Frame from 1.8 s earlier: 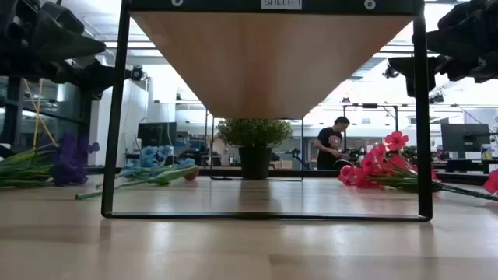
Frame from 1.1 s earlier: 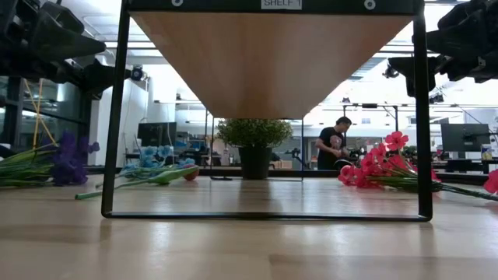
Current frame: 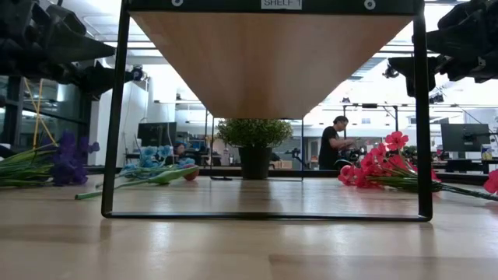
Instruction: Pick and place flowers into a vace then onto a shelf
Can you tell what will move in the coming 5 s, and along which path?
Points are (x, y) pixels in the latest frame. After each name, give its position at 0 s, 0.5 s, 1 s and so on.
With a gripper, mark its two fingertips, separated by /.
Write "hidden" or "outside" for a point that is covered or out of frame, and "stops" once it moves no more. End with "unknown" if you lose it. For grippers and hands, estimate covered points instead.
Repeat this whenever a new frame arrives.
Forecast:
left gripper: (115, 51)/(134, 75) (29, 33)/(101, 45) (2, 6)/(76, 12) outside outside outside outside outside outside (78, 0)/(107, 8) outside
right gripper: (412, 39)/(388, 61) (412, 39)/(388, 61) (412, 39)/(388, 61) (411, 40)/(388, 60) (409, 24)/(385, 50) (395, 4)/(382, 25) (393, 0)/(383, 18) outside outside outside outside

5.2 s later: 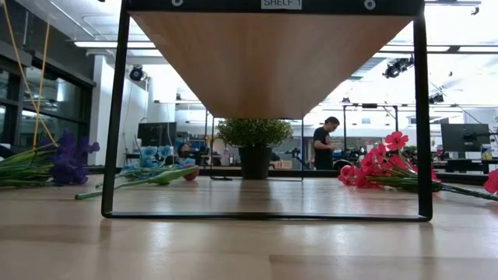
left gripper: outside (16, 0)/(81, 18) outside outside outside (0, 51)/(2, 53) (0, 89)/(1, 93) (0, 123)/(0, 128) (0, 153)/(0, 155) (0, 170)/(0, 170) (0, 185)/(0, 183)

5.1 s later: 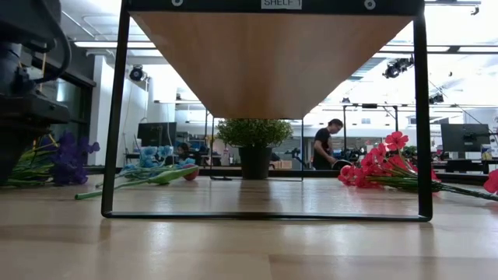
purple flower bouquet: (44, 163) (42, 162) (39, 160) (43, 160) (54, 141) (72, 68) (105, 0) hidden hidden hidden hidden
left gripper: (0, 188)/(0, 185) (0, 188)/(0, 185) (0, 186)/(0, 185) (0, 184)/(1, 183) (5, 165)/(10, 164) (33, 86)/(38, 85) outside outside outside outside outside

